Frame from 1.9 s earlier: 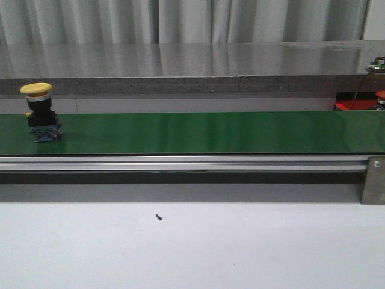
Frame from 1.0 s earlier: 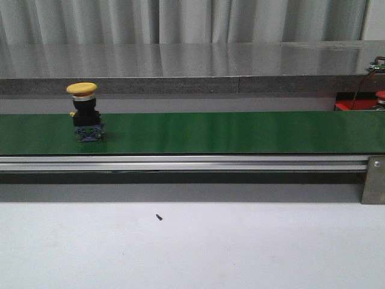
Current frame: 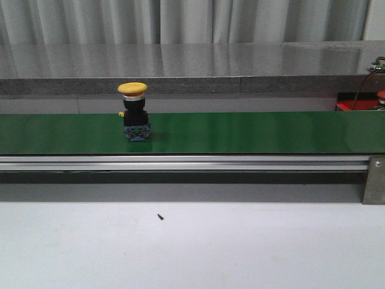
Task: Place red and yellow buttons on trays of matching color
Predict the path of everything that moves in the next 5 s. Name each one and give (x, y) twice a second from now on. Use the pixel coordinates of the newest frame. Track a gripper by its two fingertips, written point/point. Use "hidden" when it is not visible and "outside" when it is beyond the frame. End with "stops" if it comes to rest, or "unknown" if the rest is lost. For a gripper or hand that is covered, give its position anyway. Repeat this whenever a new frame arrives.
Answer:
yellow push button: (135, 112) (158, 112) (182, 111) (205, 111) (229, 111) (254, 111) (279, 111) (306, 111) (331, 110) (356, 110) (377, 111)
yellow push button: hidden hidden hidden hidden (0, 111) (11, 110) (33, 110) (56, 110) (80, 110) (103, 109) (126, 109)
robot's right gripper: outside outside outside outside outside outside outside outside outside (384, 83)/outside (362, 107)/outside

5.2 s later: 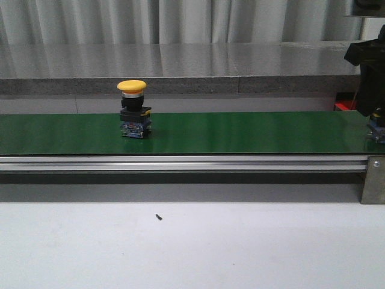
yellow push button: (135, 109) (160, 109) (186, 109) (210, 109) (234, 108) (259, 108) (283, 108) hidden hidden hidden hidden
robot's right gripper: (369, 112)/outside outside outside outside outside (384, 79)/outside (306, 88)/(334, 83) (295, 106)/(314, 103) (328, 77)/(346, 77) outside outside

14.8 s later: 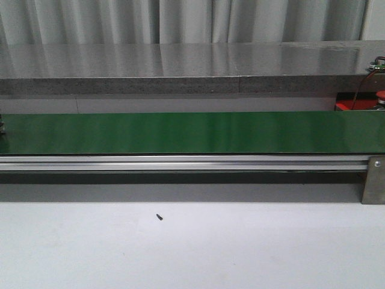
red push button: (0, 111) (9, 111) (26, 111) (48, 111) (71, 110) (94, 110) (116, 110) (139, 110) (162, 110) (184, 110) (207, 110)

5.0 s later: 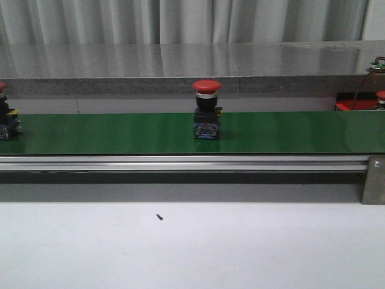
red push button: (207, 110) (230, 109) (253, 109) (277, 109) (316, 84) (355, 58) (379, 43) hidden hidden hidden hidden
red push button: (1, 111) (20, 111) (42, 110) (63, 110) (86, 110) (109, 110) (133, 109) (158, 109) (180, 109) (201, 109) (227, 109)
robot's right gripper: outside outside outside (322, 70)/(358, 74) (283, 92)/(315, 94) (304, 89)/(321, 90) outside outside outside outside outside

